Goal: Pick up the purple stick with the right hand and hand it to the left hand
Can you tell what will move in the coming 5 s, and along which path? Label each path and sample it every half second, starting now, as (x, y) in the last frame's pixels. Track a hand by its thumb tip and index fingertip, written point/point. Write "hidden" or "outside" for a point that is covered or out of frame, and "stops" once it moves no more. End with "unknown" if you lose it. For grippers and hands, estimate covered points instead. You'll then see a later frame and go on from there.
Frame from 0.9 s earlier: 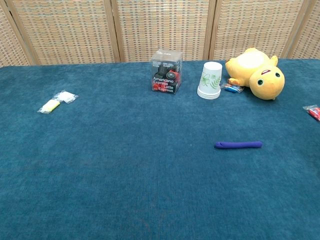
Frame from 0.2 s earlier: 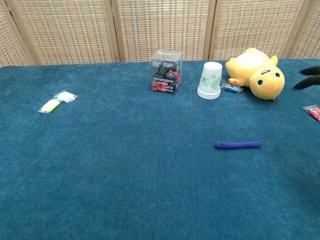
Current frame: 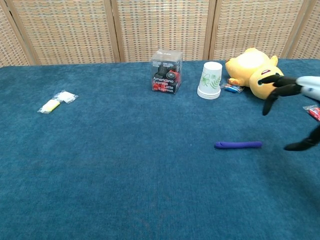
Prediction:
purple clay stick: (238, 145) (238, 145) (238, 145) (238, 145) (238, 145) (239, 145) (232, 141) (206, 126) (173, 103) (154, 97) (147, 95)
right robot hand: (285, 148)/(264, 114) (242, 142)/(234, 125) (240, 145)/(234, 133) (246, 149)/(240, 139) (247, 149)/(243, 141) (246, 147)/(245, 142) (239, 142)/(238, 137) (216, 128)/(214, 123) (184, 106)/(183, 102) (165, 100)/(164, 96) (156, 98)/(157, 93)

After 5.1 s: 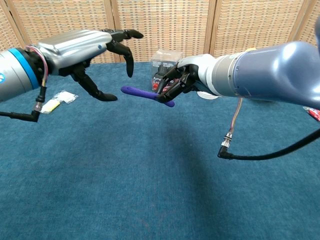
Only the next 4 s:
purple clay stick: (147, 95) (149, 97) (151, 98) (151, 97) (153, 97) (155, 97) (155, 95) (155, 86) (119, 25)
left robot hand: (117, 98)/(130, 76) (141, 97)/(150, 85) (145, 101)/(154, 91) (145, 101)/(153, 91) (147, 101)/(152, 93) (149, 100)/(152, 93) (150, 95)/(151, 90) (146, 79)/(147, 74) (113, 23)/(114, 17)
right robot hand: (157, 98)/(158, 94) (158, 100)/(158, 95) (159, 100)/(159, 95) (160, 99)/(161, 95) (162, 99)/(162, 95) (165, 100)/(165, 96) (168, 101)/(169, 97) (173, 105)/(174, 102) (186, 108)/(186, 103)

